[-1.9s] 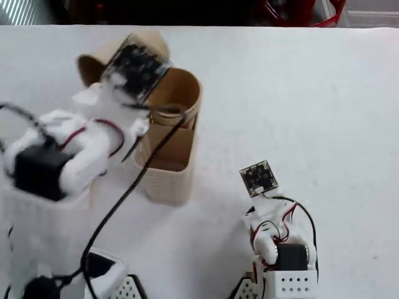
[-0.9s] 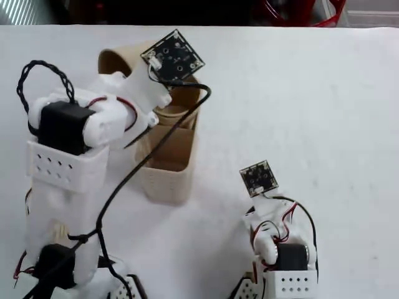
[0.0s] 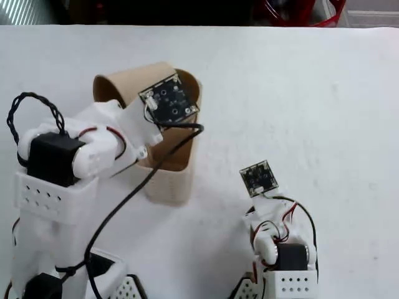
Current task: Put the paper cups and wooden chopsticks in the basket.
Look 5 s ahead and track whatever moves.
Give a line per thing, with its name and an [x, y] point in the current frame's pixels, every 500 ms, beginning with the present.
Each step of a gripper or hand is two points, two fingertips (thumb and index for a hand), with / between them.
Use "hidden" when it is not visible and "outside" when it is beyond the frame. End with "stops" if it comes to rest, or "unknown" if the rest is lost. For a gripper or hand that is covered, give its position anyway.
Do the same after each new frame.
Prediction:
brown paper cup: [136, 89] [148, 86] [157, 81] [159, 77] [160, 81] [167, 88] [173, 100] stops
left gripper: [130, 89]/[147, 108] [136, 83]/[153, 102] [139, 70]/[159, 89] [144, 62]/[167, 82] [153, 70]/[177, 90] [155, 74]/[181, 93] [158, 91]/[183, 110] [128, 96]/[155, 111] [55, 110]/[77, 111] [87, 159]/[101, 161] [92, 165]/[105, 168]

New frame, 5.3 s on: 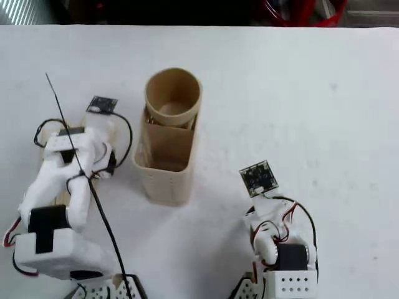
wooden chopstick: [98, 178] [100, 178] [89, 168] [115, 78] [175, 62] [180, 109] [173, 169] stops
left gripper: [95, 168]/[108, 171] [101, 169]/[105, 170] [89, 153]/[94, 154] [112, 81]/[118, 83] [171, 59]/[178, 65] [171, 62]/[178, 68] [113, 83]/[126, 86] [67, 132]/[83, 132] [92, 159]/[105, 161] [95, 161]/[105, 163] [97, 157]/[102, 158]

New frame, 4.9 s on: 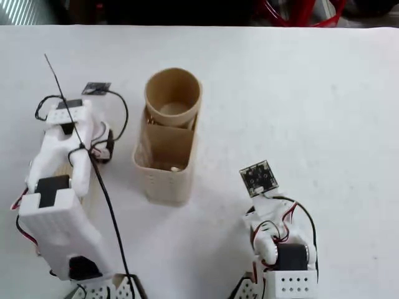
wooden chopstick: [94, 177] [87, 171] [100, 133] [122, 66] [184, 70] [190, 77] [181, 112] [181, 141] stops
left gripper: [98, 158]/[103, 159] [92, 153]/[97, 154] [104, 117]/[110, 120] [119, 64]/[127, 70] [181, 63]/[188, 71] [188, 66]/[195, 75] [170, 73]/[181, 84] [106, 87]/[121, 91] [69, 133]/[85, 133] [85, 160]/[98, 162] [88, 158]/[98, 160]

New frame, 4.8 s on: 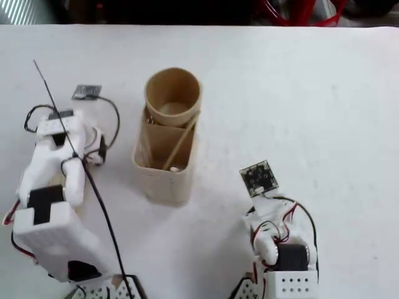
wooden chopstick: [86, 178] [88, 169] [91, 161] [114, 113] [145, 69] [174, 70] [169, 122] [157, 159] [156, 165] stops
left gripper: [87, 161]/[98, 163] [90, 153]/[98, 154] [93, 144]/[99, 145] [114, 101]/[120, 105] [142, 64]/[149, 70] [172, 62]/[179, 70] [179, 63]/[188, 72] [104, 70]/[119, 76] [58, 115]/[75, 117] [81, 163]/[97, 165] [80, 166]/[94, 168]

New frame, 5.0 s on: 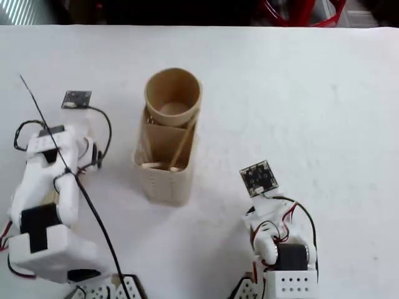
wooden chopstick: [80, 178] [80, 178] [81, 175] [84, 167] [101, 128] [130, 66] [148, 69] [171, 111] [159, 136] [153, 138] [153, 138]
left gripper: [80, 166]/[94, 168] [80, 165]/[91, 167] [81, 164]/[89, 166] [86, 155]/[92, 157] [104, 110]/[111, 112] [127, 65]/[135, 71] [144, 62]/[153, 71] [153, 65]/[169, 77] [133, 65]/[149, 75] [65, 98]/[85, 99] [33, 123]/[53, 120]
hand on the left: outside outside outside outside outside outside outside outside outside [89, 110]/[69, 122] [95, 144]/[65, 158]

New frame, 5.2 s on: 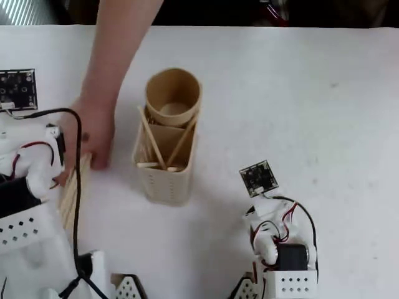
brown paper cup: [173, 99] [178, 99] [180, 91] [183, 83] [209, 50] hidden [197, 57] stops
stack of brown paper cups: [173, 107] [177, 107] [179, 100] [181, 93] [208, 63] hidden [197, 69] stops
beige plastic basket: [167, 146] [170, 146] [169, 139] [167, 132] [185, 81] [176, 85] stops
wooden chopstick: [173, 169] [174, 168] hidden hidden hidden hidden [165, 84] stops
wooden chopstick: [182, 141] [186, 140] [182, 136] [178, 132] hidden hidden [166, 64] stops
wooden chopstick: [153, 165] [156, 164] [152, 145] [147, 125] [150, 61] [143, 57] stops
wooden chopstick: [153, 138] [156, 138] [153, 126] [150, 115] [152, 53] [148, 50] stops
pile of wooden chopsticks: [73, 181] [130, 186] [128, 187] [127, 189] [148, 184] [159, 191] [156, 201] stops
left gripper: [33, 129]/[52, 126] [64, 140]/[81, 136] [58, 141]/[74, 137] [52, 142]/[66, 138] [52, 142]/[66, 138] [52, 142]/[66, 138] [52, 142]/[66, 138] [92, 149]/[106, 150] [132, 157]/[147, 163] [146, 174]/[159, 179] [150, 176]/[161, 182]
hand on the left: [99, 166]/[62, 183] [135, 148]/[110, 186] [130, 148]/[108, 178] [126, 148]/[106, 171] [118, 153]/[112, 171] [133, 151]/[127, 173] outside outside outside outside outside
hand on the right: outside outside outside [184, 115]/[183, 153] [152, 65]/[153, 92] [147, 57]/[145, 89] outside outside outside outside outside

